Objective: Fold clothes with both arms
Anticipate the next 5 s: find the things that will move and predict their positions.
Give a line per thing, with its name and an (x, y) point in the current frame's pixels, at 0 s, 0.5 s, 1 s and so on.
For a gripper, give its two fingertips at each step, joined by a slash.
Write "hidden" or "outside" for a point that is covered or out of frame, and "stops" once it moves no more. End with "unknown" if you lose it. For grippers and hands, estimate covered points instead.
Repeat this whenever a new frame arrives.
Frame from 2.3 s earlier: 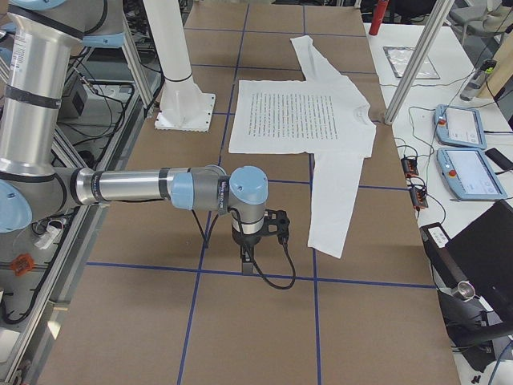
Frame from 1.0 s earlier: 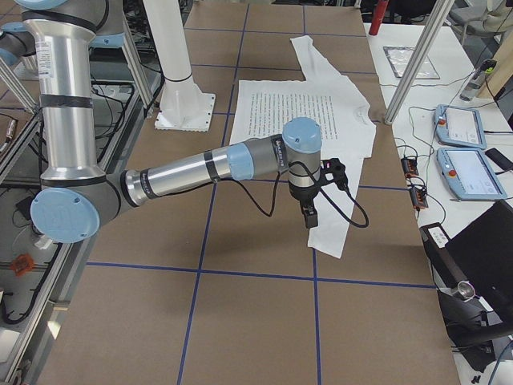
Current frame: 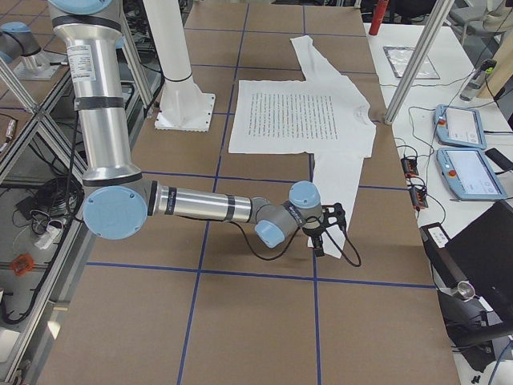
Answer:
white long-sleeved printed shirt: (312, 130) (312, 130) (312, 130) (312, 129) (311, 127) (311, 124) (310, 121) (307, 116) stops
robot's right gripper: (316, 230)/(320, 252) (313, 233)/(318, 253) (311, 235)/(315, 251) (313, 239)/(314, 244) (321, 231)/(321, 231) (343, 177)/(344, 178) (349, 119)/(349, 119) (330, 76)/(330, 76) (314, 64)/(314, 65) (310, 60)/(310, 69) (324, 68)/(321, 80)

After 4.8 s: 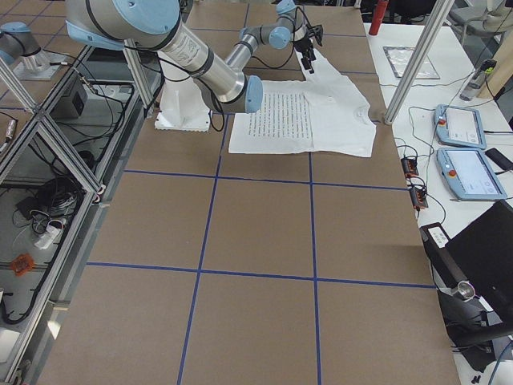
robot's left gripper: outside outside/(299, 2) (306, 13)/(302, 21) (302, 27)/(298, 35) (297, 33)/(293, 40) (295, 37)/(292, 42) (294, 39)/(292, 42) (293, 41)/(293, 41) (296, 39)/(296, 39) (310, 37)/(310, 37) (325, 42)/(325, 42)
robot's right gripper: (314, 61)/(313, 73) (333, 74)/(332, 87) (341, 98)/(344, 114) (342, 120)/(348, 138) (340, 123)/(347, 140) stops

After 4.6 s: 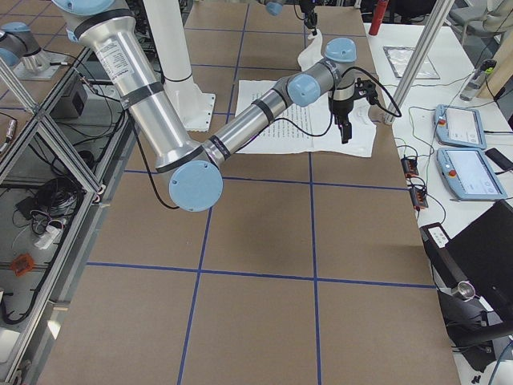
robot's left gripper: (315, 36)/(315, 36) (326, 48)/(326, 48) (327, 75)/(327, 75) (311, 101)/(311, 101) (296, 117)/(295, 119) (308, 94)/(303, 100) (318, 54)/(310, 61) (325, 31)/(314, 39) stops
robot's right gripper: (338, 125)/(344, 143) (337, 125)/(344, 143) (338, 126)/(345, 144) (338, 126)/(344, 144) (336, 126)/(343, 144) (331, 118)/(335, 134) (325, 107)/(325, 121) (317, 102)/(315, 113) (311, 109)/(308, 118) (309, 119)/(307, 126) (311, 128)/(314, 132)

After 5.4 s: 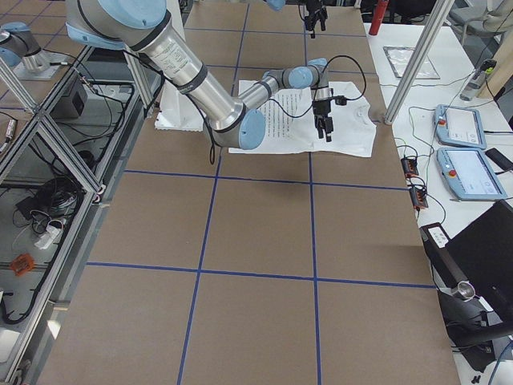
robot's left gripper: (323, 31)/(313, 39) (317, 36)/(308, 42) (291, 43)/(286, 48) (267, 54)/(264, 59) (250, 68)/(248, 75) (245, 74)/(244, 83) (245, 77)/(243, 85) (245, 79)/(244, 86) (245, 80)/(244, 87) (244, 83)/(244, 83) (243, 82)/(243, 82)
robot's right gripper: (321, 139)/(328, 142) (320, 121)/(327, 129) (286, 111)/(287, 126) (261, 119)/(259, 135) (247, 126)/(244, 142) (244, 127)/(241, 142) (244, 127)/(241, 142) (243, 127)/(241, 142) (243, 127)/(240, 142) (243, 127)/(240, 142) (239, 132)/(236, 148)

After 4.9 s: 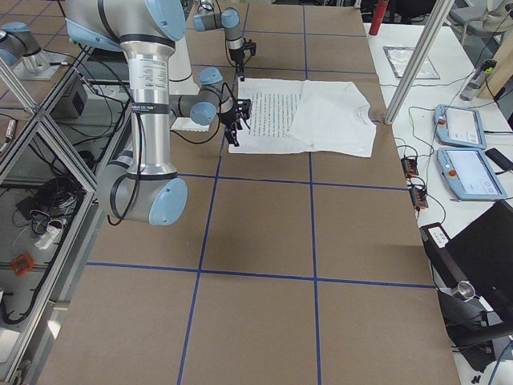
white long-sleeved printed shirt: (304, 117) (304, 117) (304, 116) (304, 116) (304, 116) (304, 116) (304, 116) (305, 116) (288, 113) (278, 110) (287, 112)
robot's left gripper: (243, 82)/(243, 82) (244, 81)/(244, 81) (245, 78)/(245, 78) (246, 77)/(245, 78) (246, 77)/(245, 78) (246, 77)/(246, 77) (245, 77)/(245, 77) (245, 77)/(245, 77) (229, 61)/(229, 62) (226, 44)/(225, 44) (266, 37)/(266, 38)
robot's right gripper: (240, 131)/(237, 146) (236, 138)/(233, 153) (237, 141)/(235, 153) (236, 141)/(234, 152) (233, 145)/(232, 154) (231, 147)/(230, 154) (233, 149)/(233, 151) (236, 145)/(236, 146) (222, 124)/(221, 125) (222, 109)/(222, 110) (259, 101)/(259, 101)

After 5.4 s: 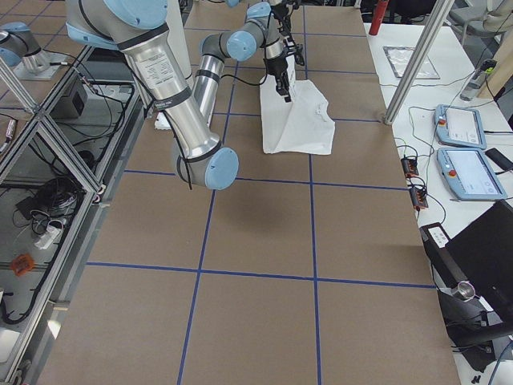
robot's left gripper: (291, 42)/(291, 42) (303, 59)/(303, 59) (309, 72)/(309, 72) (311, 76)/(311, 77) (306, 68)/(302, 76) (280, 71)/(276, 79) (268, 79)/(265, 87) (268, 82)/(265, 89) (267, 86)/(267, 87) (275, 79)/(275, 79) (310, 62)/(309, 62)
robot's right gripper: (290, 102)/(290, 102) (311, 118)/(311, 119) (318, 128)/(318, 129) (318, 135)/(318, 136) (317, 126)/(319, 136) (317, 124)/(318, 136) stops

